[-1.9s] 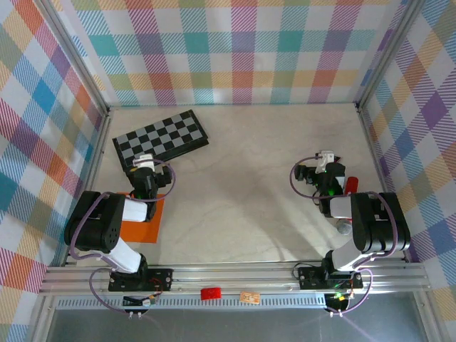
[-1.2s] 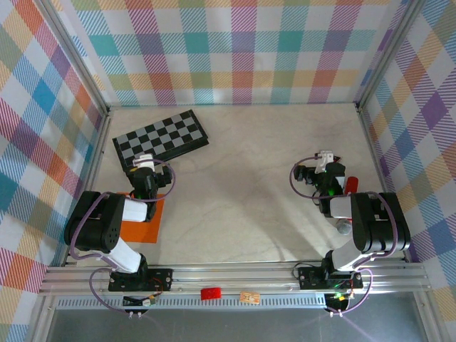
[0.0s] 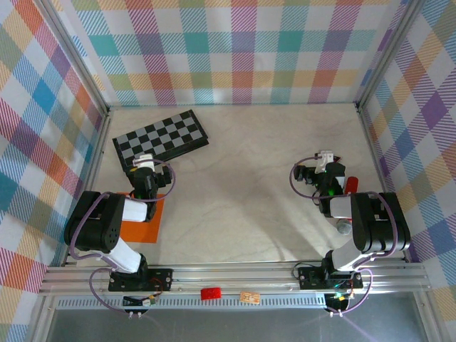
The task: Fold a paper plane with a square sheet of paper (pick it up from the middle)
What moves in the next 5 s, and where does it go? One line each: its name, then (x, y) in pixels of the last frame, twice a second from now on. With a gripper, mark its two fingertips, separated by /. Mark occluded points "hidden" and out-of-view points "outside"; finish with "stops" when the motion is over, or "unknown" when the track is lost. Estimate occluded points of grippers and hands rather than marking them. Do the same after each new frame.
orange square paper sheet: (135, 217) (135, 217) (135, 217) (135, 217) (135, 217) (135, 217) (138, 214) (169, 211) (179, 209) (185, 207) (199, 203)
robot's left gripper: (138, 169)/(163, 165) (138, 169)/(163, 165) (138, 169)/(163, 165) (136, 177)/(161, 173) (114, 176)/(137, 161) (132, 205)/(152, 190) (140, 208)/(158, 191) (179, 203)/(193, 186) (177, 195)/(199, 187) (183, 205)/(203, 195) (200, 200)/(217, 188)
robot's right gripper: (301, 165)/(324, 163) (301, 165)/(324, 163) (301, 165)/(324, 163) (299, 165)/(323, 163) (305, 150)/(327, 154) (288, 173)/(303, 181) (288, 180)/(302, 190) (288, 180)/(302, 191) (275, 187)/(289, 196) stops

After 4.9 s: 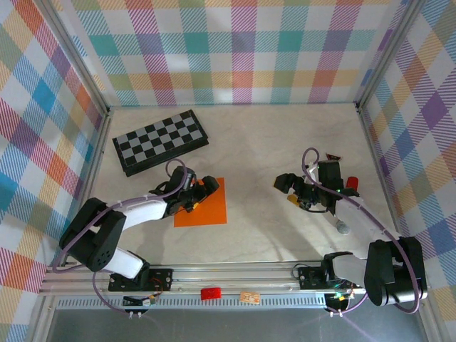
orange square paper sheet: (199, 202) (197, 203) (197, 204) (197, 204) (197, 204) (197, 204) (198, 204) (201, 202) (213, 198) (224, 200) (234, 203)
robot's left gripper: (199, 200)/(216, 187) (190, 195)/(213, 191) (186, 200)/(210, 201) (185, 200)/(210, 201) (186, 200)/(210, 201) (187, 201)/(211, 201) (188, 202)/(211, 202) (196, 203)/(207, 202) (208, 195)/(216, 192) (219, 198)/(226, 195) (230, 201)/(236, 198)
robot's right gripper: (274, 186)/(289, 197) (273, 187)/(287, 196) (262, 191)/(278, 198) (258, 193)/(275, 201) (258, 193)/(275, 201) (258, 193)/(275, 200) (259, 193)/(276, 201) (262, 181)/(281, 190) (272, 178)/(292, 187) (266, 189)/(283, 201) (268, 184)/(286, 196)

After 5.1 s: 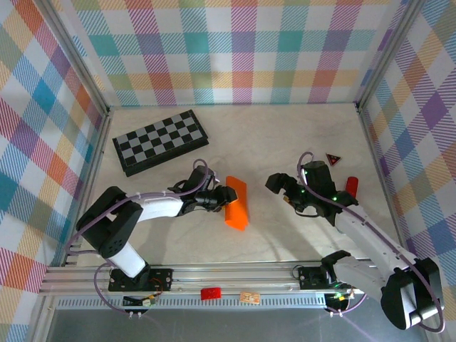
robot's left gripper: (232, 202)/(237, 198) (233, 206)/(239, 202) (234, 207)/(240, 204) (227, 204)/(240, 200) (214, 204)/(229, 203) (214, 204)/(230, 203) (214, 204)/(231, 204) (214, 204)/(232, 203) (213, 204)/(232, 204) (214, 204)/(232, 204) (221, 200)/(238, 199)
robot's right gripper: (267, 185)/(285, 196) (265, 182)/(279, 191) (266, 195)/(279, 203) (259, 191)/(271, 198) (255, 191)/(265, 198) (254, 192)/(261, 198) (251, 199)/(256, 204) (248, 201)/(250, 202) (245, 204)/(246, 204) (243, 204)/(243, 204) (247, 206)/(247, 206)

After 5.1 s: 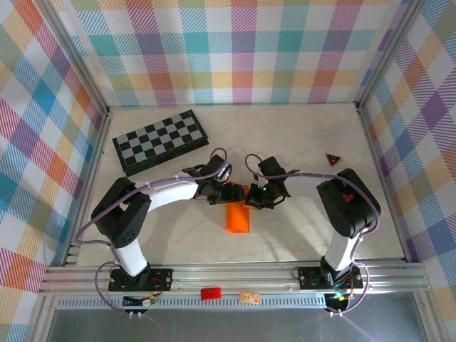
robot's left gripper: (225, 199)/(240, 198) (223, 203)/(238, 201) (222, 203)/(235, 201) stops
robot's right gripper: (247, 206)/(247, 206) (247, 206)/(248, 206) (247, 206)/(248, 206) (246, 205)/(247, 206) (251, 187)/(256, 190) (263, 189)/(276, 196) (255, 185)/(274, 195) (262, 186)/(281, 195) (258, 190)/(276, 199) (255, 191)/(271, 198) (255, 191)/(271, 198)

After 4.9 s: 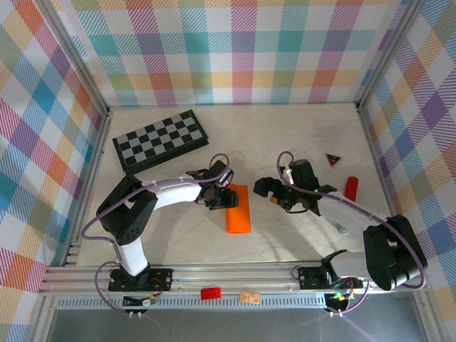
robot's right gripper: (255, 191)/(271, 198) (254, 191)/(271, 199) (254, 192)/(270, 200) (256, 191)/(273, 199) (256, 193)/(273, 201) (255, 193)/(272, 202) (255, 193)/(272, 201) (255, 192)/(272, 201) (255, 192)/(272, 200) (254, 196)/(266, 202) (252, 206)/(253, 207)

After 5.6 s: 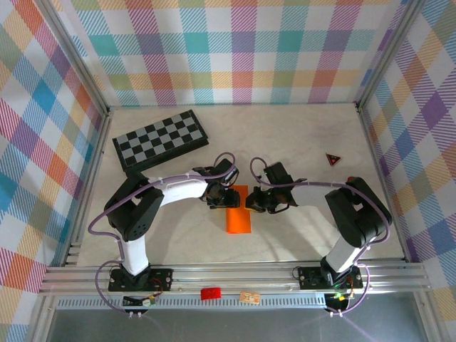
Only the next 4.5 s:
orange square paper sheet: (237, 209) (237, 209) (237, 209) (241, 208) (249, 206) stops
robot's left gripper: (221, 206)/(234, 206) (221, 206)/(234, 206) (221, 206)/(234, 206) (223, 204)/(236, 204) (233, 193)/(242, 191) (249, 191)/(249, 191) (245, 198)/(246, 198) (239, 202)/(240, 202) (240, 196)/(240, 196) (240, 194)/(240, 194)
robot's right gripper: (245, 207)/(246, 208) (243, 207)/(244, 207) (242, 208)/(243, 208) (244, 208)/(245, 208) (255, 205)/(256, 205) stops

